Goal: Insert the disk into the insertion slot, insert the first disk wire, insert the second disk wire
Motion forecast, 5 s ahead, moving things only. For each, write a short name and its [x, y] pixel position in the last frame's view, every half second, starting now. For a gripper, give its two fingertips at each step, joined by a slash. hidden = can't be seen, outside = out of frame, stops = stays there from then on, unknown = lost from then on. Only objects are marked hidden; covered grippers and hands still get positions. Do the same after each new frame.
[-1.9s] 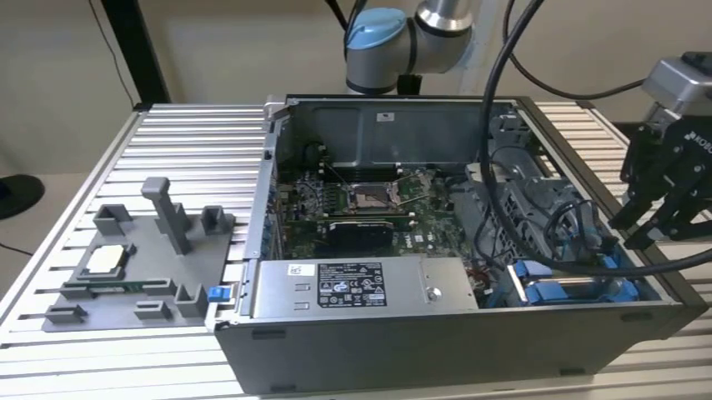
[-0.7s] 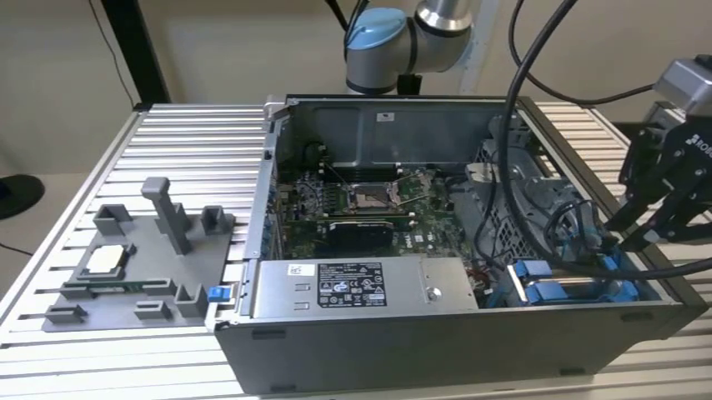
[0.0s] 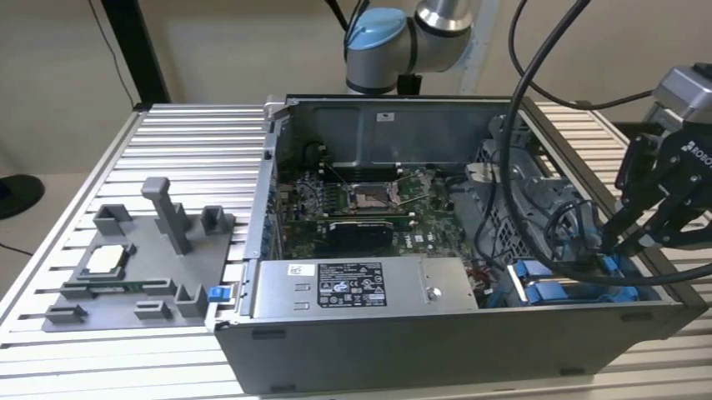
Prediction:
dark disk cable with connector: [576, 220] [576, 220] [576, 220] [577, 217] [577, 213] [566, 213] [561, 213] [561, 214] [561, 215] [560, 218] [559, 221]
gripper: [602, 204]/[651, 267] [600, 204]/[648, 267] [613, 241]/[613, 241] [616, 236]/[616, 236] [619, 227]/[619, 227] [599, 228]/[599, 228] [581, 230]/[581, 230] [590, 231]/[590, 231] [588, 233]/[588, 233] [586, 237]/[586, 237] [583, 242]/[583, 242]

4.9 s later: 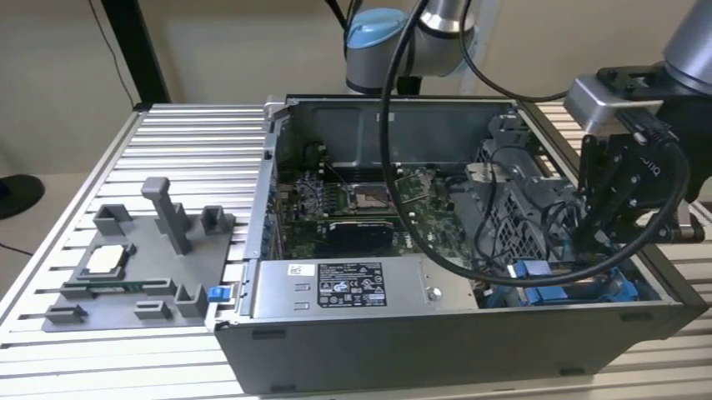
gripper: [584, 241]/[584, 241] [583, 244]/[583, 244] [582, 246]/[582, 246] [581, 249]/[581, 249] [578, 252]/[578, 252] stops

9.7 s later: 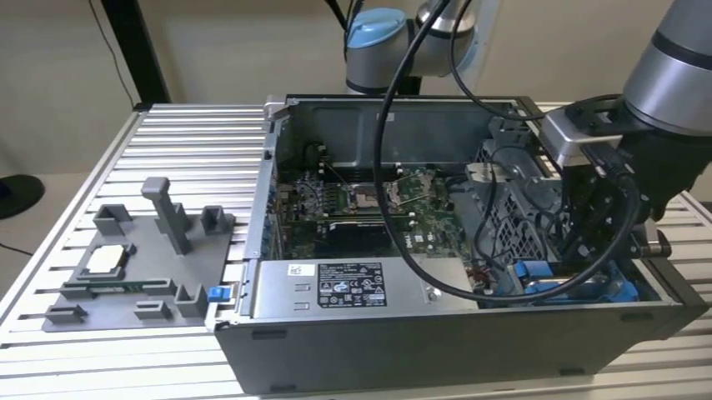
gripper: [568, 257]/[568, 257] [572, 252]/[572, 252] [574, 253]/[574, 253] [574, 254]/[574, 254] [573, 254]/[573, 254] [572, 253]/[572, 253] [571, 254]/[571, 254] [570, 256]/[570, 256] [567, 260]/[567, 260] [554, 223]/[594, 287] [562, 211]/[604, 276]

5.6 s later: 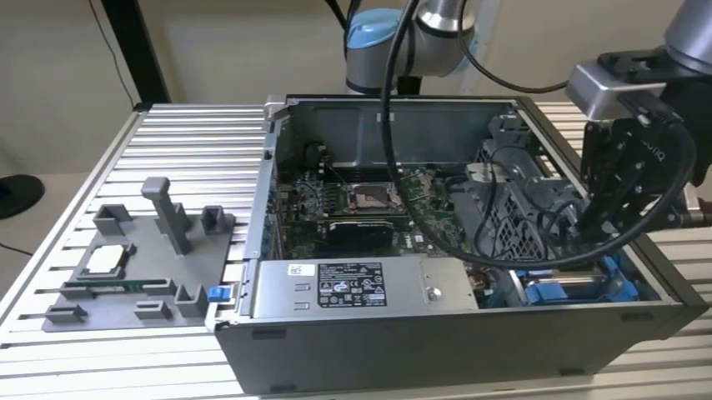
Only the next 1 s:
gripper: [574, 194]/[621, 259] [583, 184]/[633, 249] [583, 184]/[634, 249]

